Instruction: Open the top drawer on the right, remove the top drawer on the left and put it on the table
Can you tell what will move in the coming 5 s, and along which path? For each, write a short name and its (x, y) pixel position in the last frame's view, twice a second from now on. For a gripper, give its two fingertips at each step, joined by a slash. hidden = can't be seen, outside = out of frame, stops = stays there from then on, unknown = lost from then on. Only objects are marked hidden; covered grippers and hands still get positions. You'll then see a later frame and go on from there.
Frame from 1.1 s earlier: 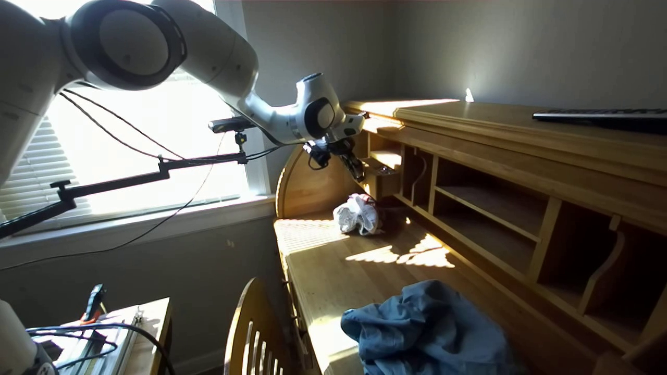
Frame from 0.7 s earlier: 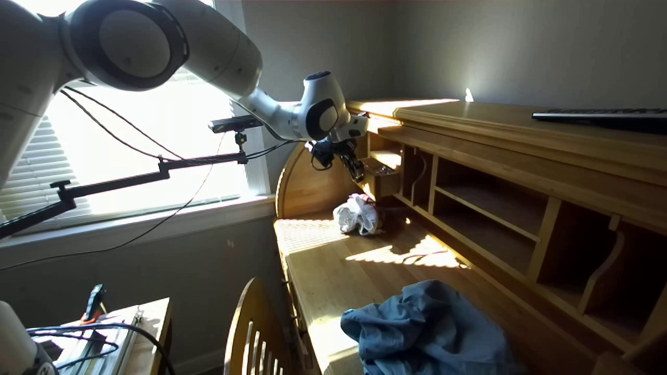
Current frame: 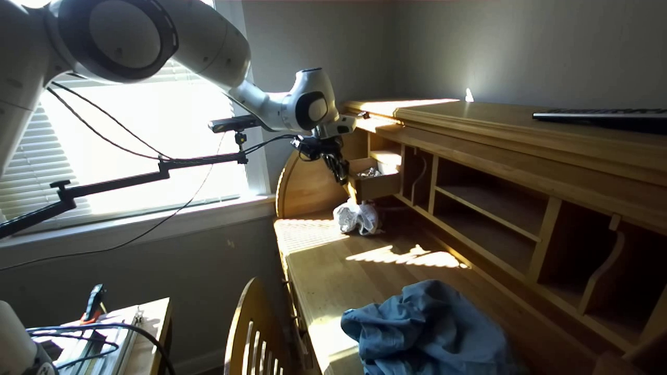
small wooden drawer: (375, 179) (365, 185) (362, 188) (362, 189) (362, 188) (362, 185) (360, 183) (360, 182) (353, 184) (337, 190) (344, 203)
gripper: (344, 184)/(340, 181) (333, 187)/(330, 185) (332, 189)/(329, 187) (332, 188)/(329, 186) (332, 187)/(329, 185) (333, 183)/(330, 181) (335, 176)/(331, 174) (335, 175)/(332, 173) (334, 170)/(330, 168) (329, 164)/(325, 162) (334, 175)/(331, 173)

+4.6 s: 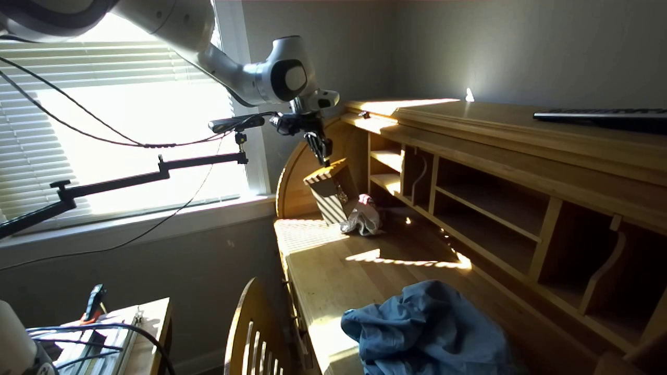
small wooden drawer: (333, 192) (347, 205) (361, 219) (373, 230) (381, 235) (389, 237) (391, 234) (391, 235) (387, 238) stops
gripper: (328, 166)/(324, 164) (338, 177)/(335, 175) (345, 190)/(342, 189) (361, 194)/(359, 195) (366, 206)/(364, 207) (374, 208)/(371, 209) (373, 212)/(370, 213) (367, 217)/(363, 217) (353, 225)/(350, 223) (341, 217)/(335, 213) (320, 181)/(310, 172)

